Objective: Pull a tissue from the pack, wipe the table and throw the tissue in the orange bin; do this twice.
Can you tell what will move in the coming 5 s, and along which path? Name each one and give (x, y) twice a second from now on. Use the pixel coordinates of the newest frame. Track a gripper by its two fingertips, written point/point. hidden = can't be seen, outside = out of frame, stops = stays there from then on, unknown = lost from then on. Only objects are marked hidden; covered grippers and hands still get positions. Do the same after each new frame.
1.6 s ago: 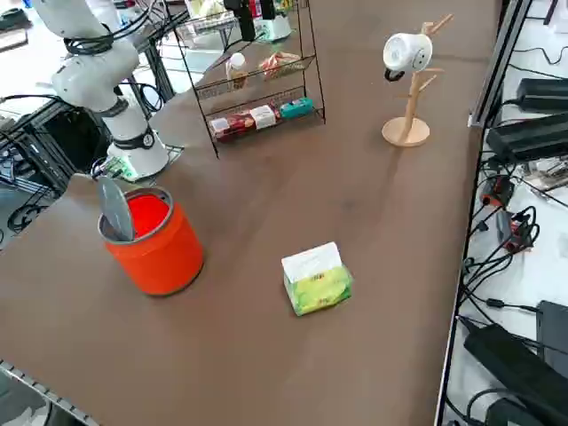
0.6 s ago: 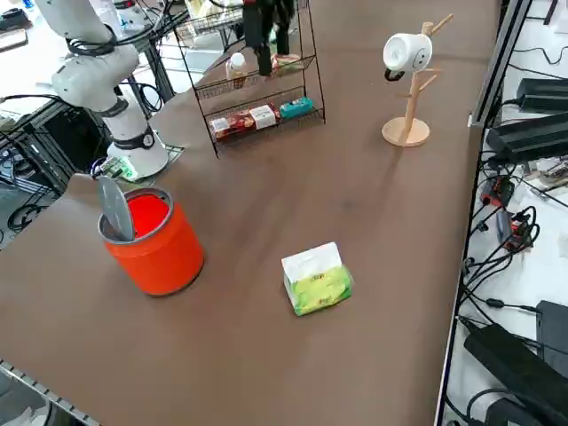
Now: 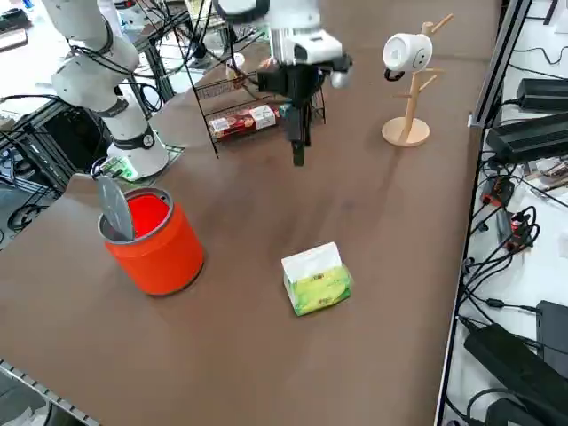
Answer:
white tissue: (311, 261) (311, 261) (311, 261) (311, 261) (311, 261) (309, 249) (306, 238) (303, 226) (300, 192) (297, 157) (293, 138)
gripper: (299, 165)/(305, 147) (301, 226)/(298, 209) (304, 250)/(295, 234) (307, 260)/(297, 247) (308, 265)/(302, 258) (307, 263)/(307, 263) (305, 250)/(305, 250) (292, 202)/(292, 202) (278, 143)/(278, 143) (292, 113)/(292, 112) (292, 119)/(292, 118)

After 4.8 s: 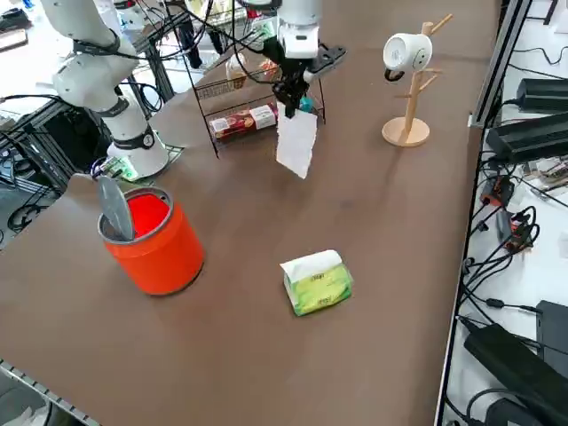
white tissue: (296, 139) (290, 137) (285, 135) (278, 137) (270, 142) (268, 147) (268, 153) (268, 158) stops
gripper: (292, 115)/(292, 115) (289, 121)/(290, 121) (281, 116)/(281, 115) (272, 115)/(273, 115) (262, 122)/(262, 122) (266, 135)/(266, 135) (272, 145)/(272, 145) (271, 153)/(272, 153) (271, 155)/(271, 155) (261, 154)/(261, 154) (255, 153)/(255, 153)

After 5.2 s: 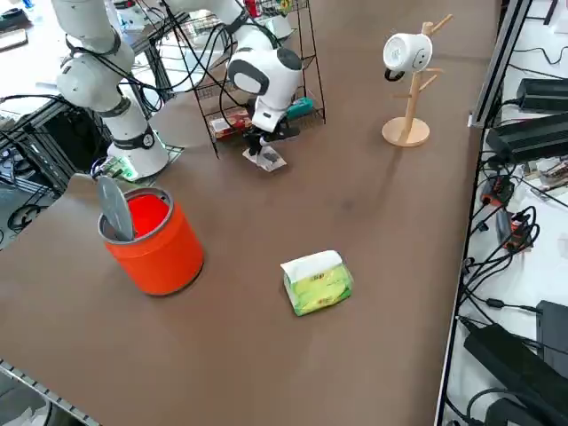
white tissue: (264, 158) (268, 157) (271, 157) (274, 156) (284, 146) (293, 136) (279, 125) (250, 124) (205, 133) (160, 142) (150, 166)
gripper: (254, 154)/(254, 154) (252, 158)/(252, 158) (265, 160)/(266, 160) (281, 157)/(281, 157) (288, 148)/(288, 148) (292, 119)/(292, 119) (278, 105)/(279, 105) (238, 96)/(239, 95) (195, 102)/(195, 102) (141, 118)/(141, 118) (120, 143)/(120, 143)

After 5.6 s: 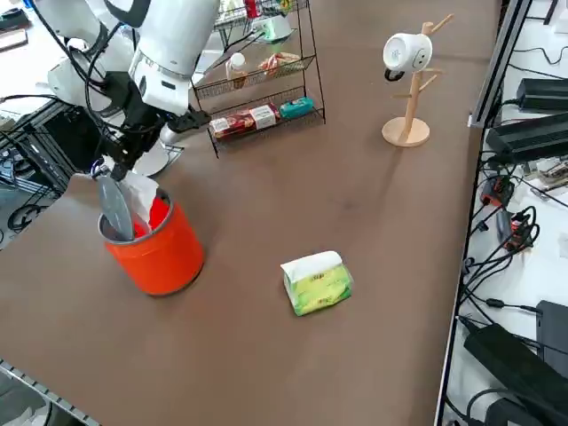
white tissue: (138, 197) (150, 204) hidden hidden hidden hidden hidden hidden hidden hidden hidden
gripper: (119, 176)/(119, 175) (132, 190)/(134, 189) (134, 199)/(143, 193) (138, 196)/(164, 179) (180, 190)/(205, 169) (244, 227)/(254, 201) (280, 250)/(280, 223) (297, 259)/(292, 234) (303, 264)/(294, 241) (309, 268)/(300, 248) (312, 272)/(303, 255)

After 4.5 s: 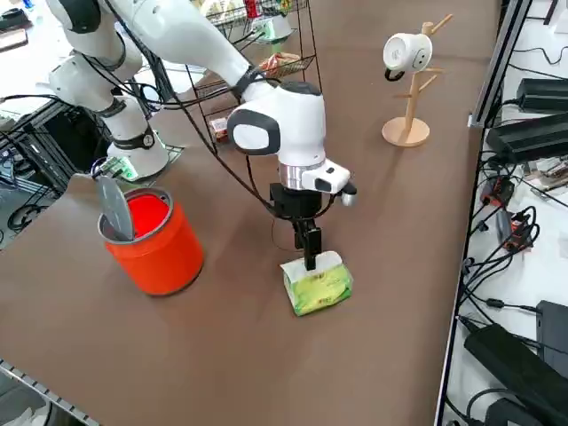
white tissue: (311, 264) (311, 266) (311, 267) (312, 267) (313, 267) (311, 263) (304, 234) (295, 196) (287, 158) (286, 136) (285, 131)
gripper: (309, 268)/(300, 248) (312, 272)/(303, 255) (310, 270)/(306, 262) (307, 268)/(307, 267) (311, 267)/(311, 267) (306, 257)/(306, 257) (300, 239)/(300, 238) (300, 194)/(300, 193) (291, 137)/(291, 136) (290, 104)/(290, 104) (289, 111)/(289, 111)

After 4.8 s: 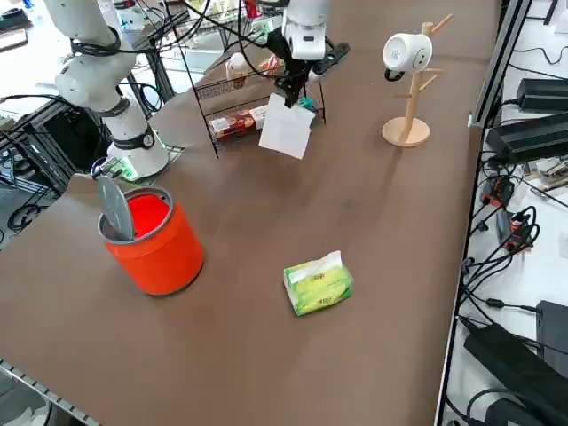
white tissue: (287, 127) (282, 135) (278, 144) (275, 151) (276, 155) (276, 157) (275, 158) (274, 159) (271, 161) (268, 162) (258, 155)
gripper: (291, 104)/(291, 104) (283, 118)/(283, 118) (277, 129)/(277, 129) (273, 139)/(273, 139) (273, 149)/(273, 149) (270, 157)/(270, 157) (268, 160)/(268, 160) (267, 161)/(268, 161) (260, 164)/(260, 163) (252, 156)/(252, 156) (249, 146)/(250, 146)

